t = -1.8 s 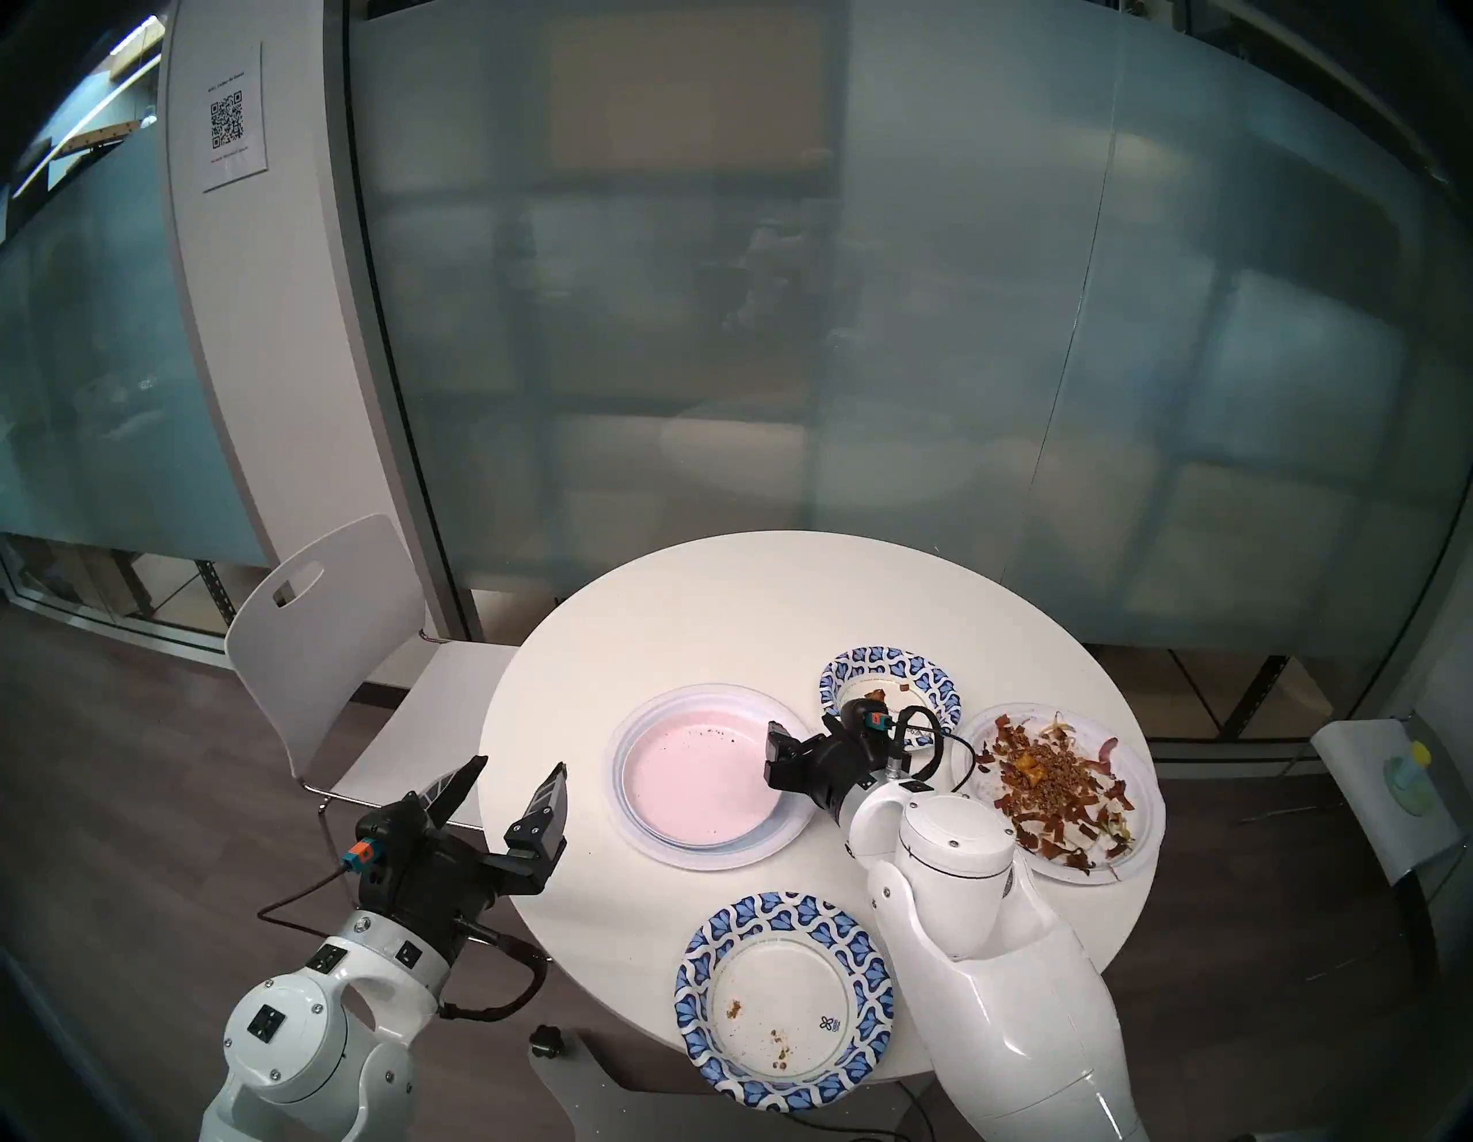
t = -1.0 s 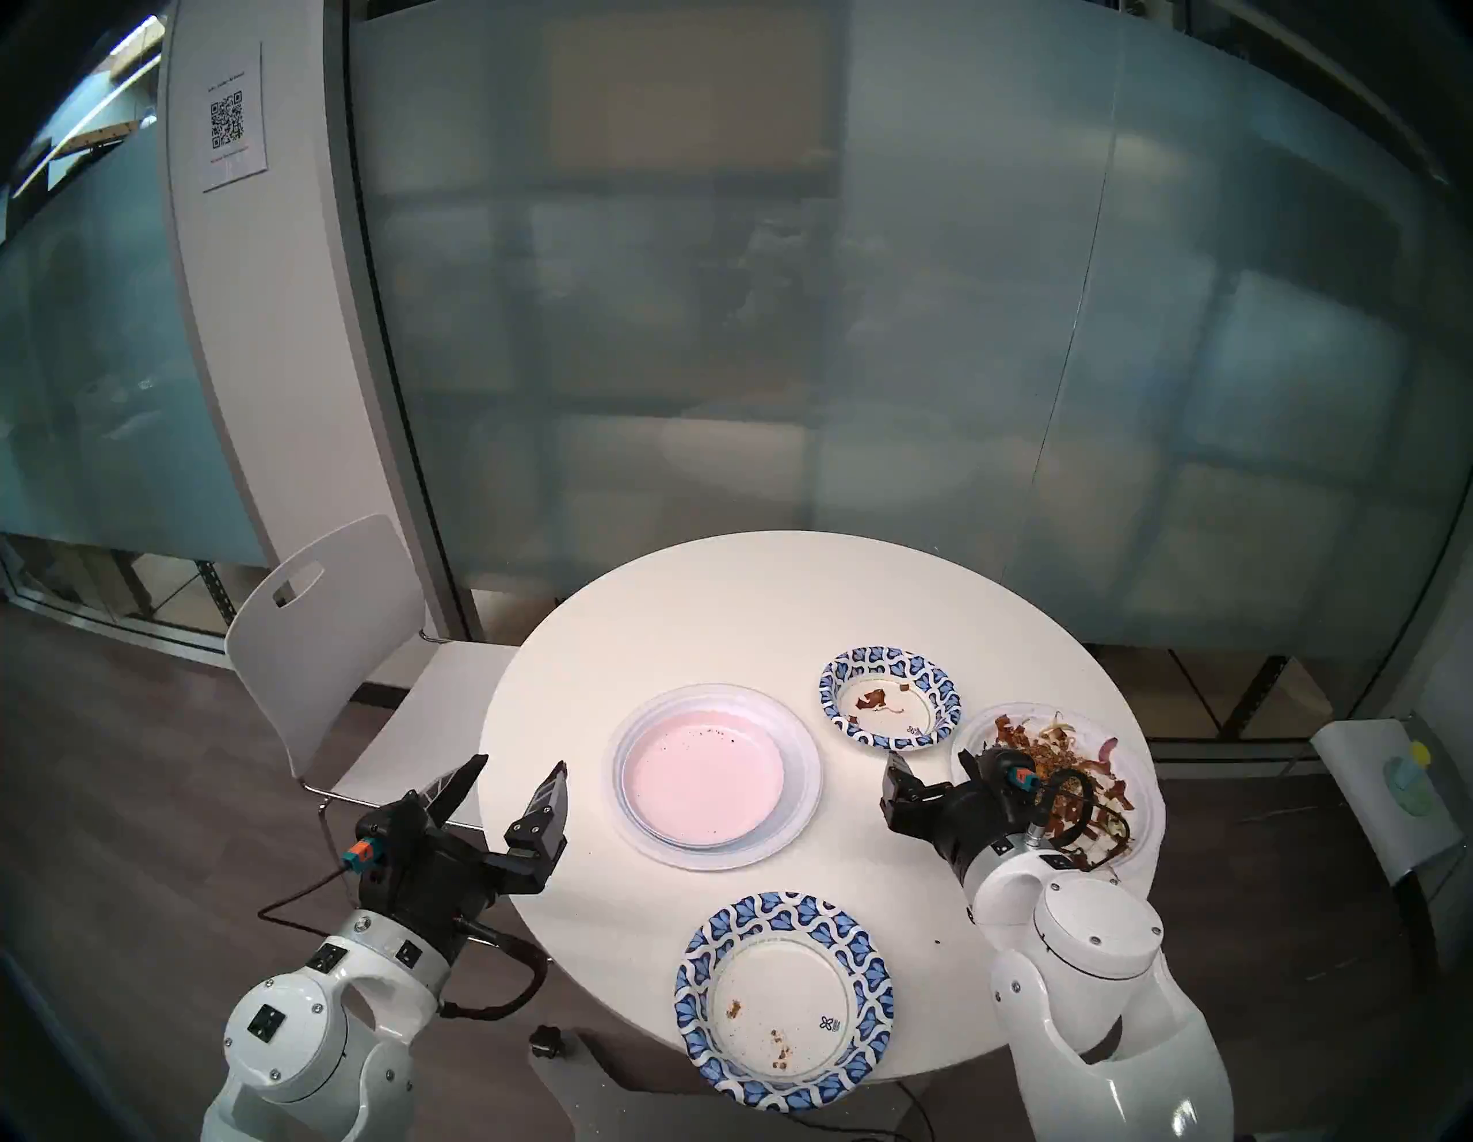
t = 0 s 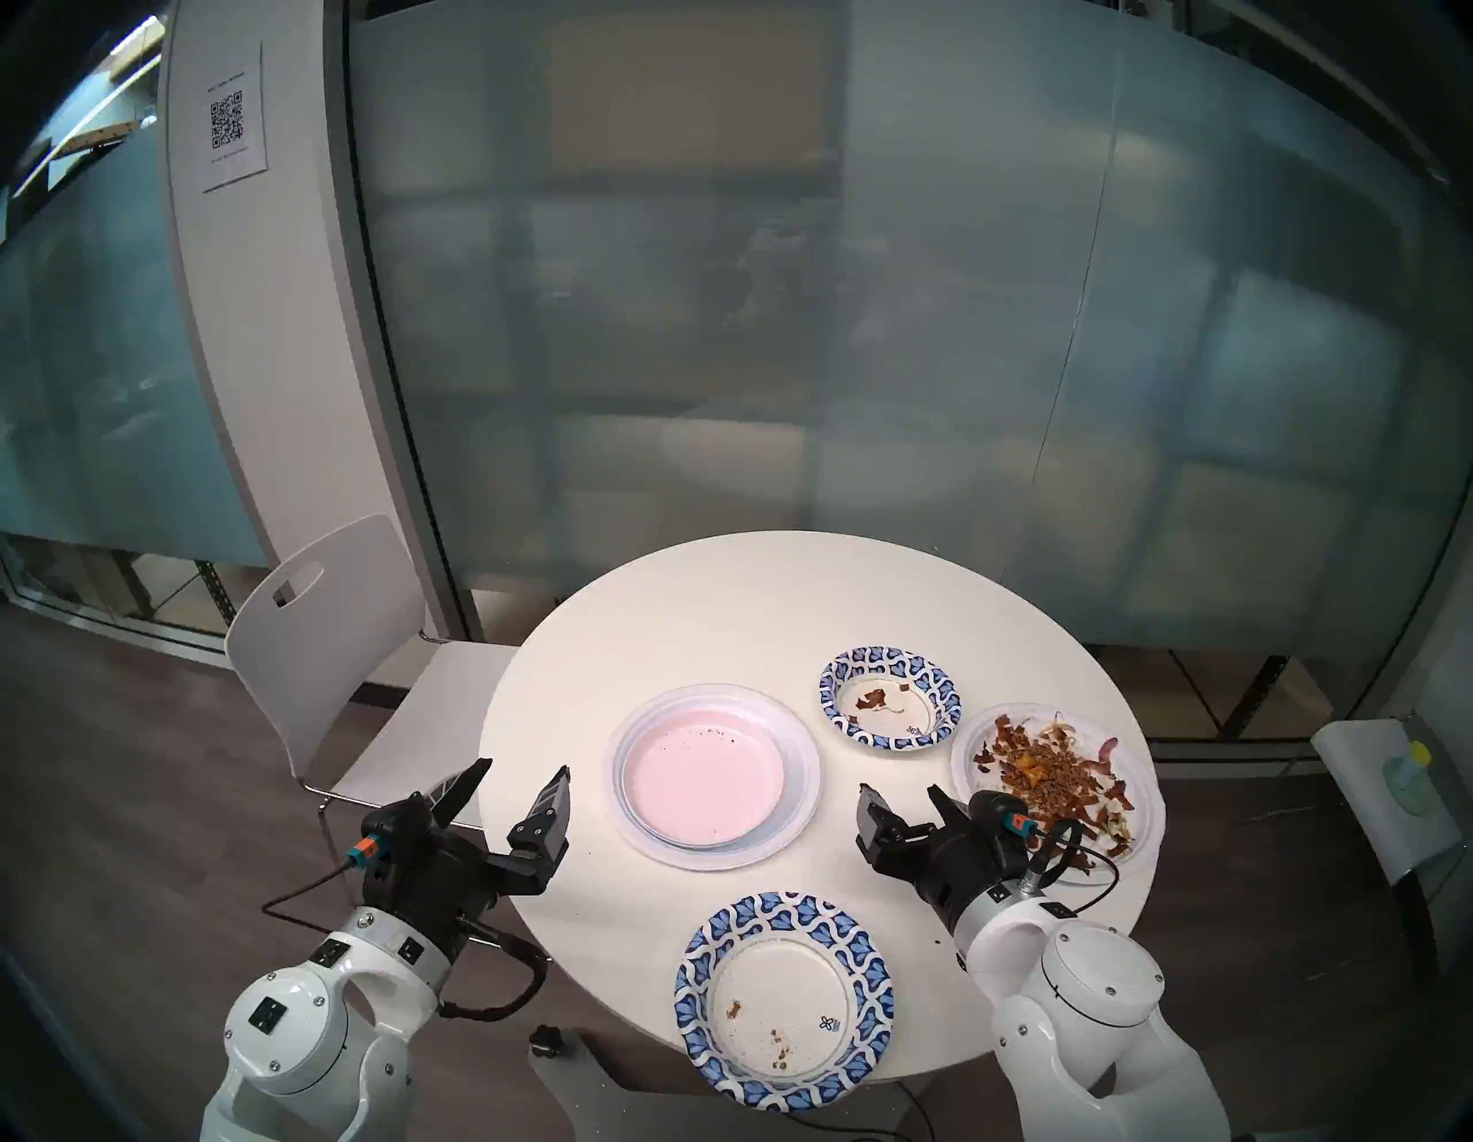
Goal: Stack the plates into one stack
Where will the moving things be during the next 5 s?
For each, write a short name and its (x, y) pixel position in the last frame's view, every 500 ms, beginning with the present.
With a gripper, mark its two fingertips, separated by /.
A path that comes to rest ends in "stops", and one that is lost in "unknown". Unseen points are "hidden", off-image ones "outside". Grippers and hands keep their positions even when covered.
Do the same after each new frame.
robot's right gripper: (926, 793)/(862, 787) (945, 773)/(882, 765) (1042, 785)/(973, 773) (1111, 832)/(1040, 814) (1157, 885)/(1091, 861) (1133, 892)/(1070, 872) (1206, 884)/(1145, 863) (1209, 889)/(1154, 868) (1207, 880)/(1155, 858) (1184, 864)/(1135, 842) (1172, 855)/(1122, 835)

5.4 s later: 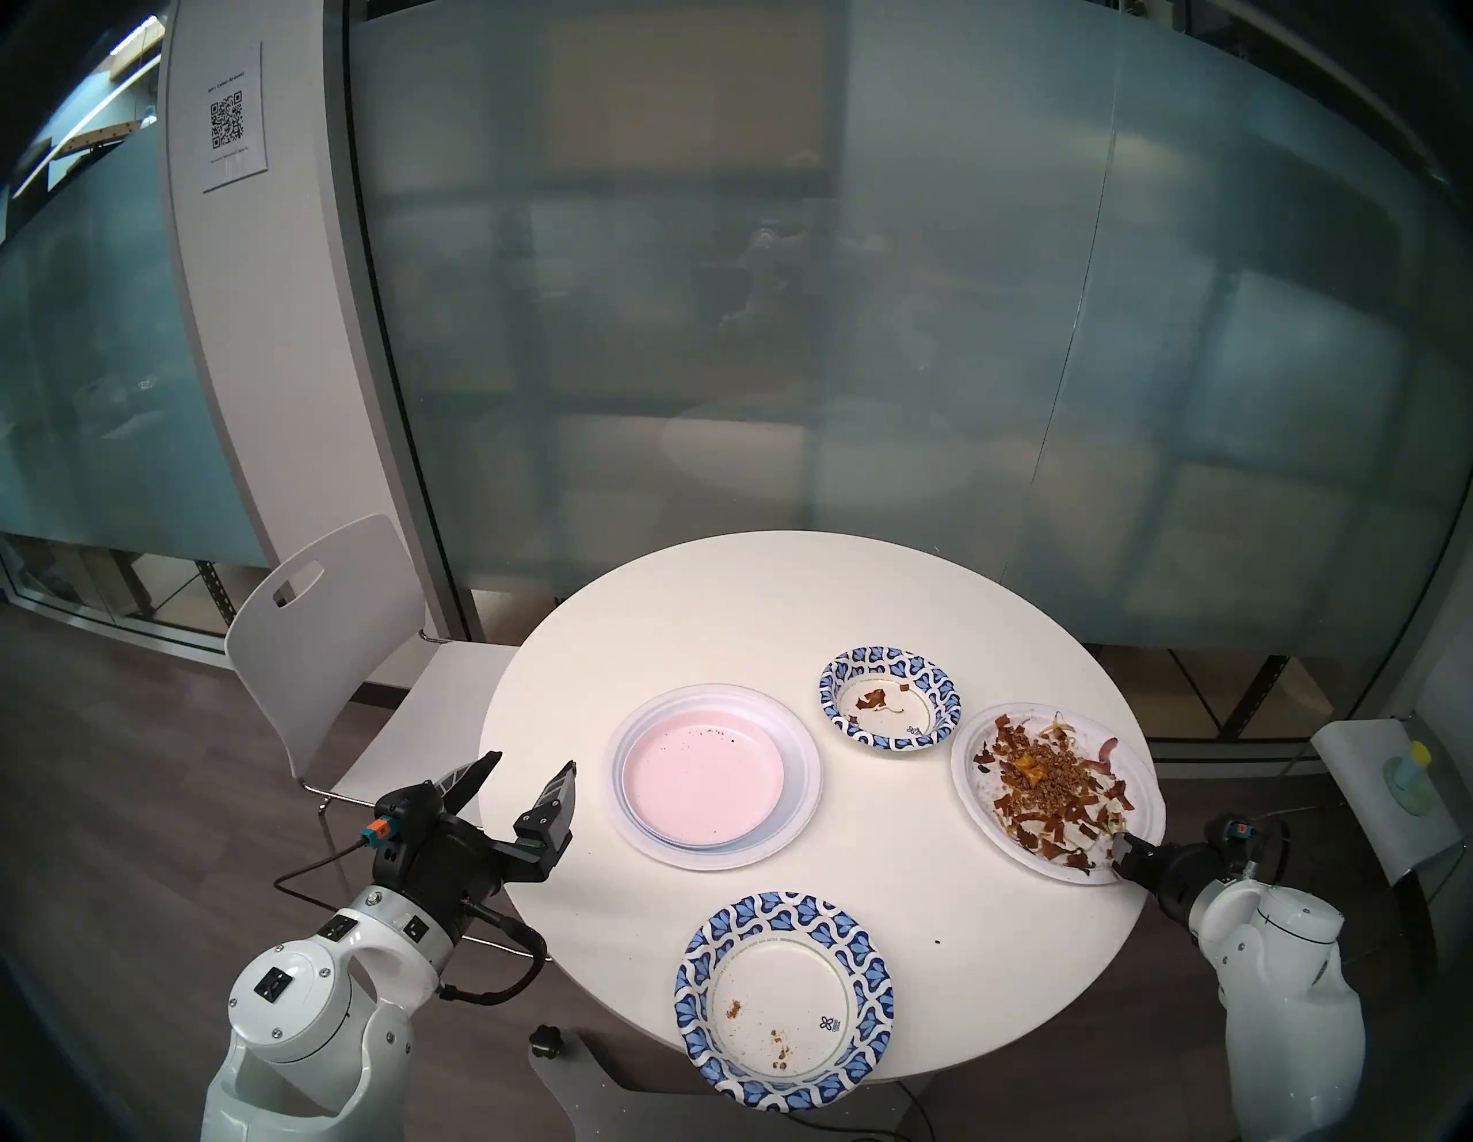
white plate with food scraps: (1059, 794) (1058, 795) (1049, 801) (1036, 809) (1020, 825) (999, 846) (992, 861) stops
robot's right gripper: (1162, 851)/(1112, 835) (1155, 851)/(1105, 840) (1149, 856)/(1108, 849) (1124, 857)/(1089, 852) (1122, 876)/(1086, 872) (1096, 898)/(1059, 895) (1090, 919)/(1050, 916) (1103, 930)/(1047, 927) (1124, 873)/(1051, 877) (1030, 813)/(956, 825) (956, 800)/(887, 816)

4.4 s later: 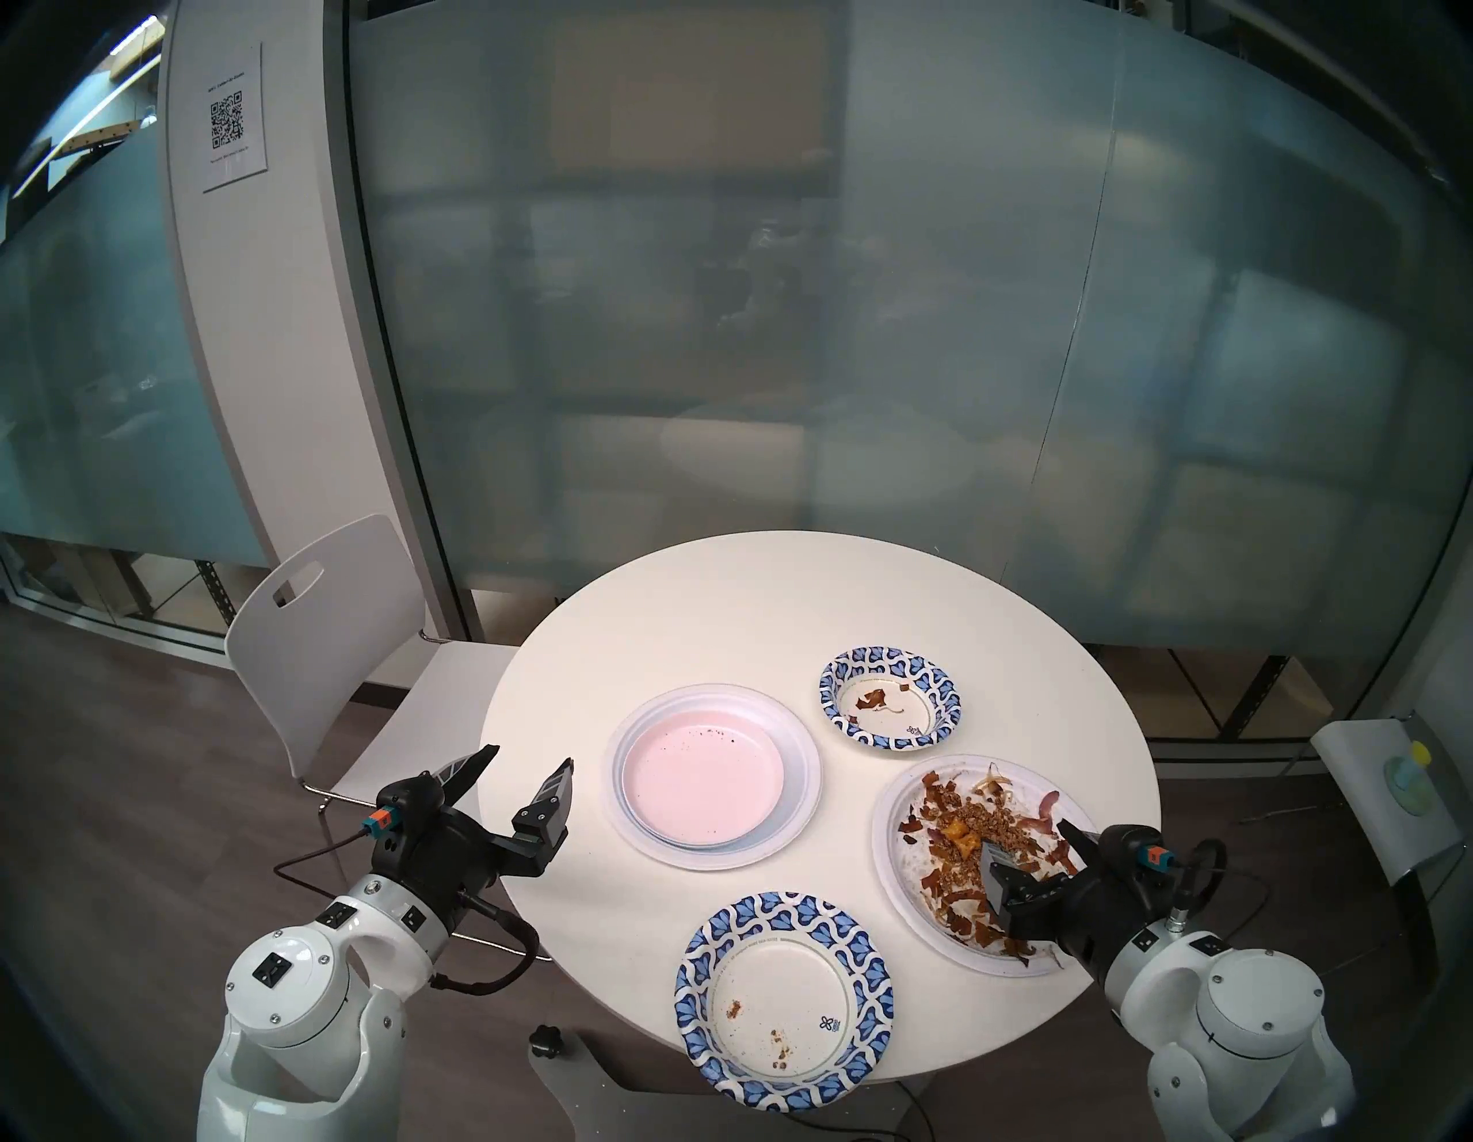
robot's left gripper: (497, 747)/(567, 757) (520, 744)/(586, 756) (530, 751)/(592, 763) (541, 737)/(599, 750) (561, 733)/(616, 744) (568, 733)/(622, 744) (564, 736)/(619, 745) (567, 738)/(621, 747) (566, 745)/(621, 755) (570, 753)/(625, 766) (573, 751)/(629, 765)
robot's right gripper: (1046, 823)/(972, 834) (973, 802)/(902, 817) (905, 793)/(841, 810) (871, 780)/(811, 796) (855, 766)/(797, 783) (851, 760)/(794, 776) (866, 760)/(809, 774) (865, 767)/(811, 780) (875, 763)/(822, 775) stops

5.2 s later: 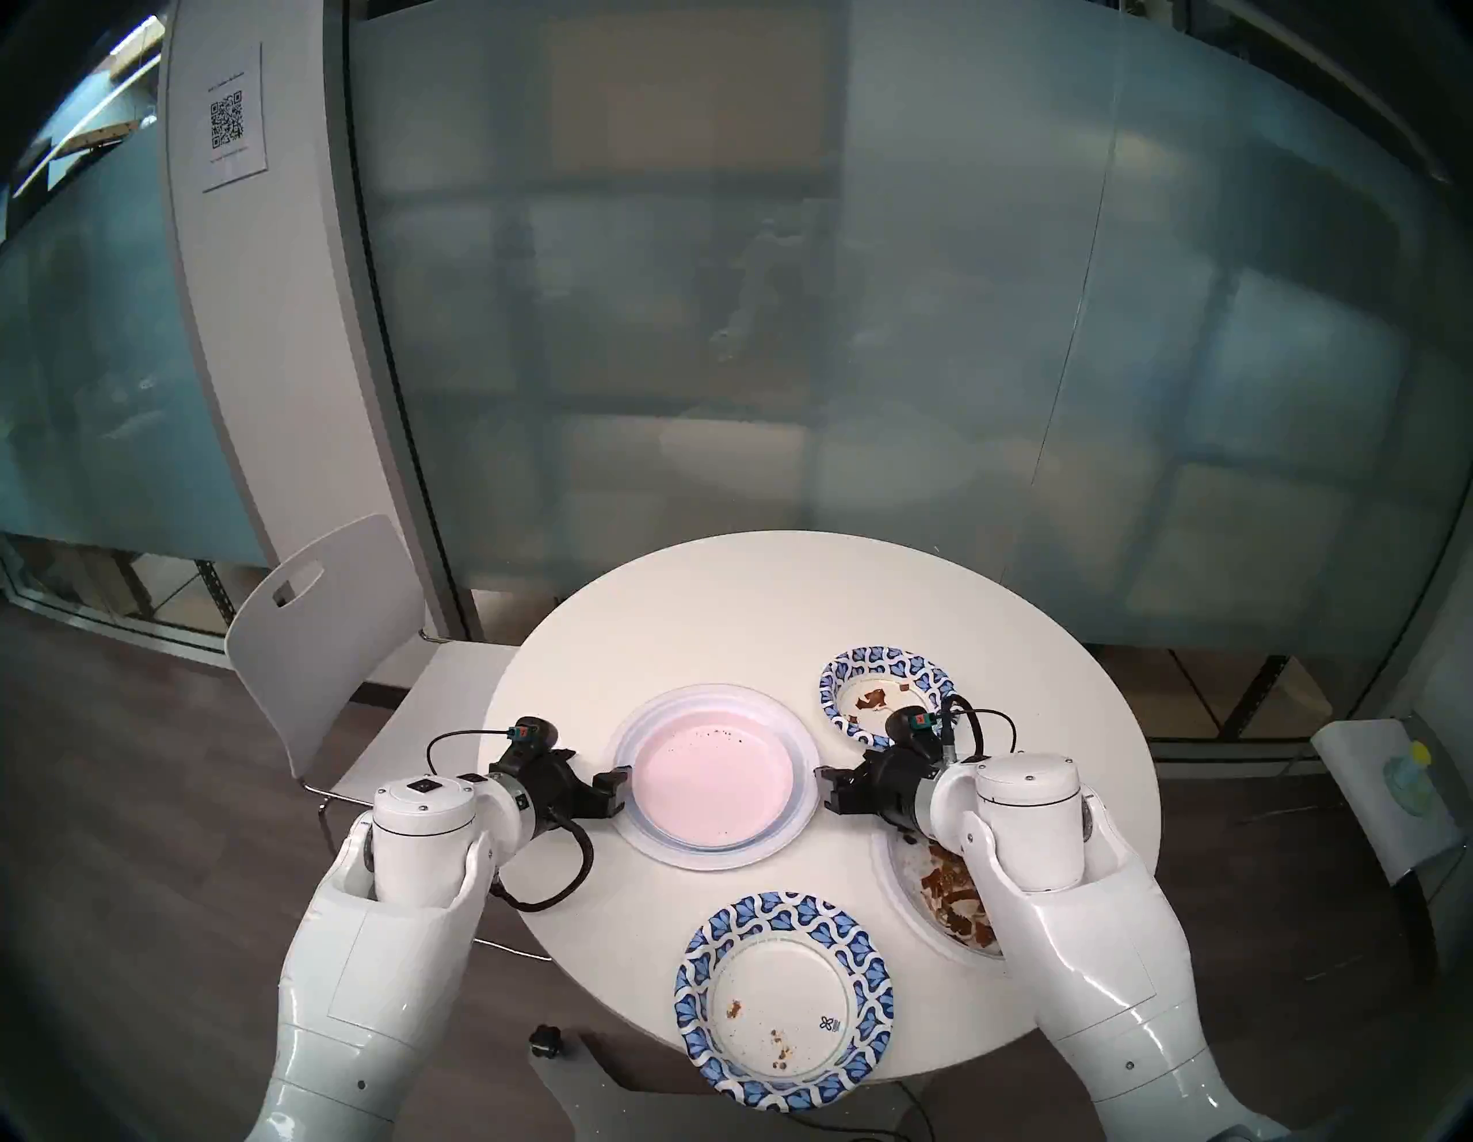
white plastic plate: (714, 776) (714, 776) (713, 777) (709, 780) (703, 786) (694, 794) (691, 797) stops
robot's left gripper: (571, 750)/(627, 763) (563, 746)/(618, 759) (554, 761)/(610, 774) (559, 772)/(615, 783) (564, 775)/(620, 785) (564, 776)/(621, 787) (579, 779)/(604, 785) (587, 781)/(605, 784) (594, 785)/(606, 786) (587, 784)/(599, 785) (580, 783)/(591, 784)
robot's right gripper: (861, 758)/(812, 771) (842, 749)/(795, 761) (820, 755)/(776, 769) (809, 767)/(767, 780) (798, 769)/(763, 780) (790, 765)/(764, 773) (785, 765)/(763, 771) (784, 759)/(768, 764) (782, 755)/(777, 757) (776, 752)/(764, 756) (767, 752)/(752, 758)

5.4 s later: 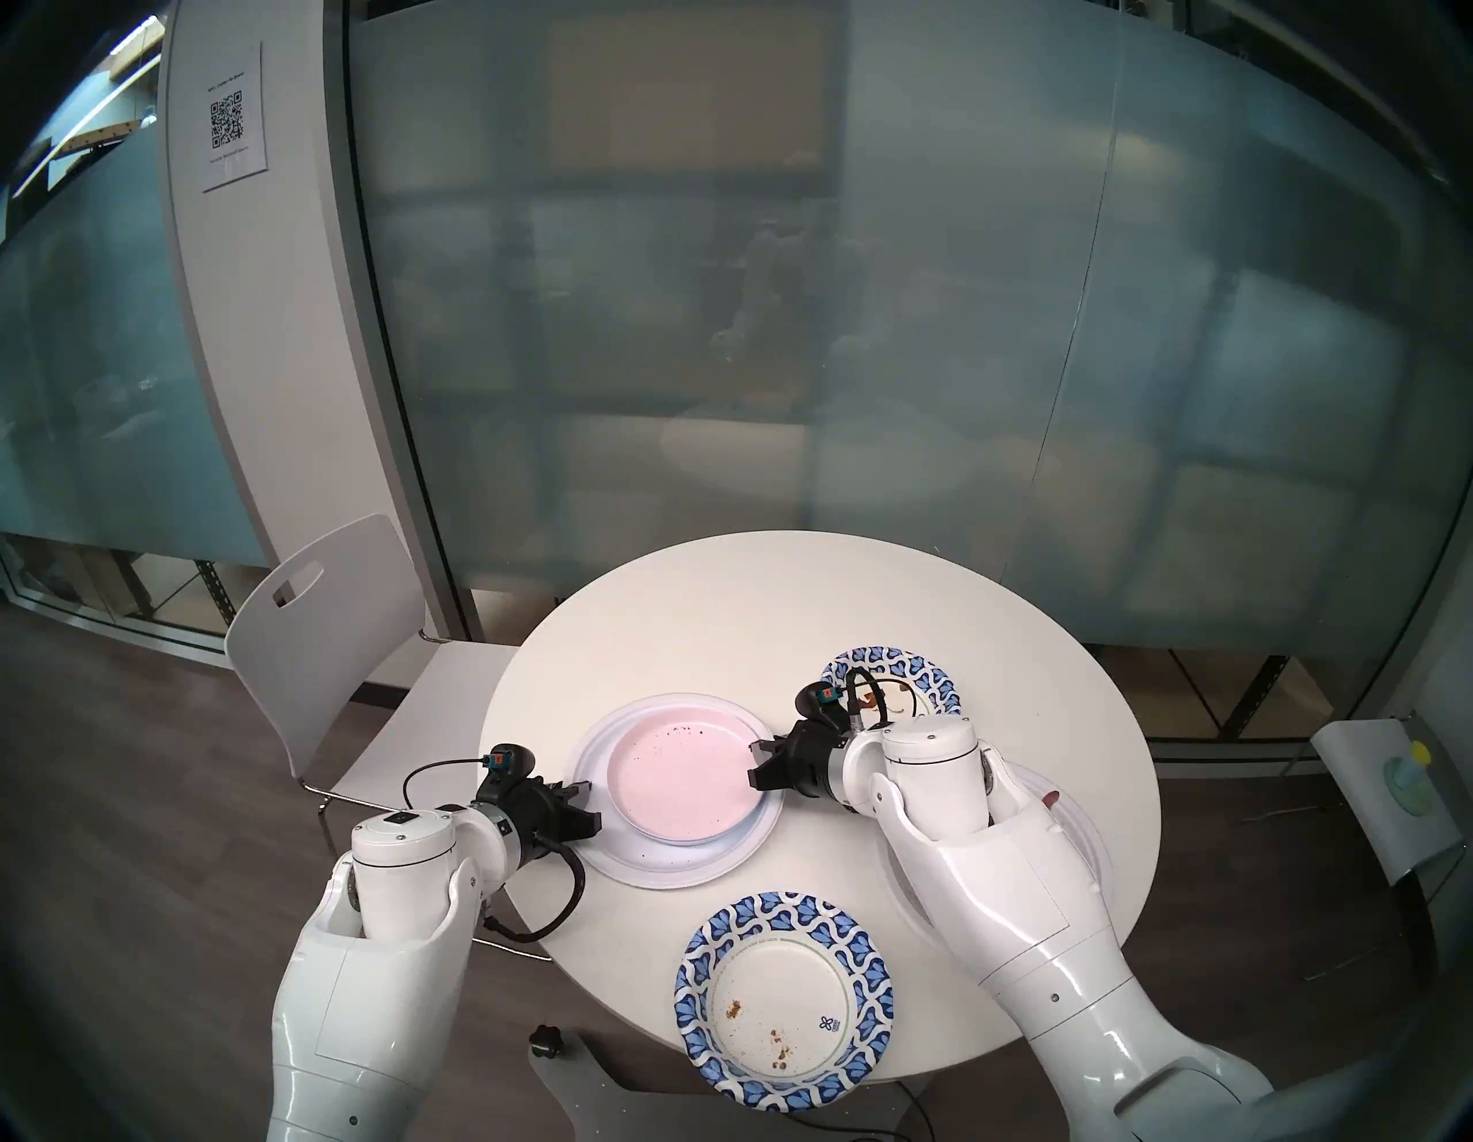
pink plate: (686, 776) (690, 776) (694, 776) (695, 775) (695, 771) (695, 765) (696, 759) (697, 754) (705, 739) (727, 716) (754, 710)
white plastic plate: (677, 792) (680, 791) (684, 790) (685, 789) (683, 786) (682, 781) (683, 776) (685, 772) (692, 757) (716, 735) (749, 731)
robot's left gripper: (579, 782)/(590, 783) (583, 781)/(593, 782) (586, 779)/(596, 780) (586, 777)/(597, 777) (585, 775)/(596, 775) (584, 770)/(594, 771) (587, 776)/(595, 776) (589, 763)/(596, 763) (597, 741)/(604, 741) (621, 715)/(626, 714) (664, 716)/(669, 715)
robot's right gripper: (761, 740)/(746, 746) (767, 744)/(738, 756) (796, 729)/(763, 741) (789, 748)/(757, 759) (775, 747)/(749, 756) (764, 736)/(753, 741) (758, 735)/(755, 736) (759, 727)/(757, 728) (769, 712)/(767, 713) (792, 676)/(790, 677) (819, 676)/(817, 677)

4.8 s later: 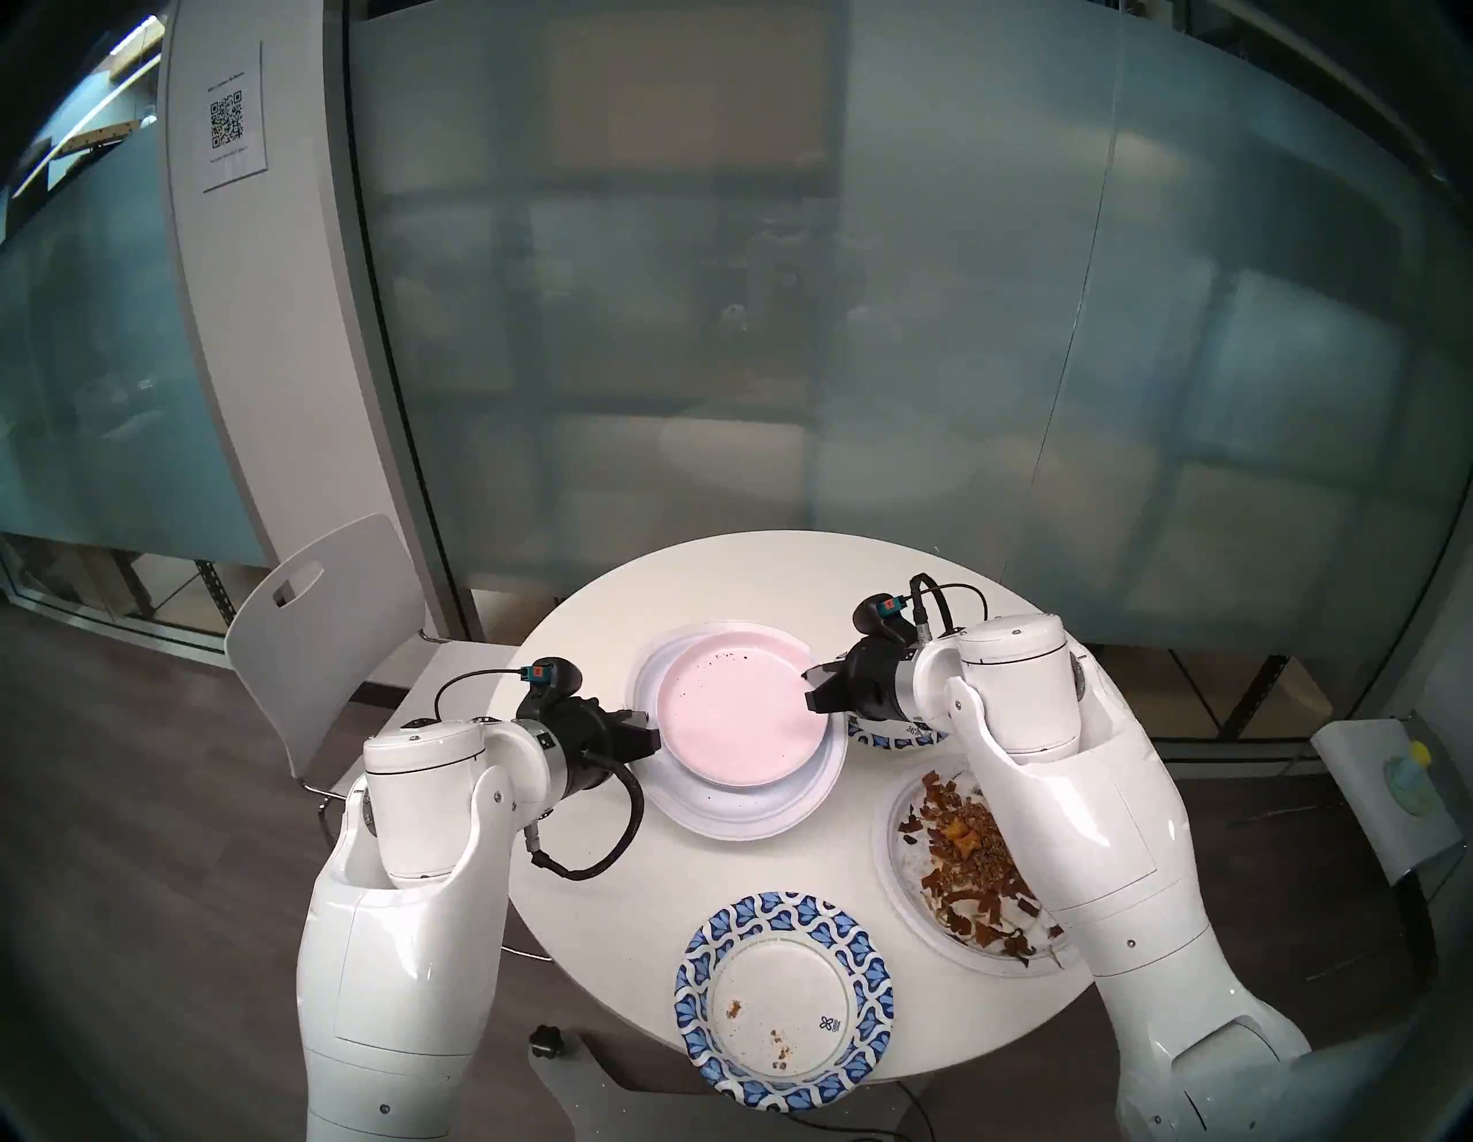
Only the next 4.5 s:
pink plate: (743, 709) (770, 712) (803, 710) (877, 730) (946, 760) (980, 797) (1013, 834) (1041, 858) (1044, 831) (1038, 806)
white plastic plate: (736, 730) (767, 734) (803, 733) (876, 752) (943, 781) (974, 816) (1004, 851) (1029, 873) (1028, 843) (1027, 819)
robot's left gripper: (649, 715)/(654, 714) (696, 717)/(700, 717) (713, 703)/(717, 704) (786, 716)/(791, 716) (861, 760)/(865, 761) (924, 817)/(928, 819) (938, 849)/(943, 852) (952, 801)/(956, 803) (950, 771)/(954, 773) (936, 757)/(941, 758)
robot's right gripper: (811, 675)/(809, 676) (851, 679)/(849, 679) (879, 675)/(877, 676) (955, 683)/(953, 683) (1032, 725)/(1030, 726) (1096, 804)/(1093, 804) (1118, 864)/(1115, 864) (1121, 861)/(1119, 861) (1120, 834)/(1118, 834) (1117, 797)/(1115, 797)

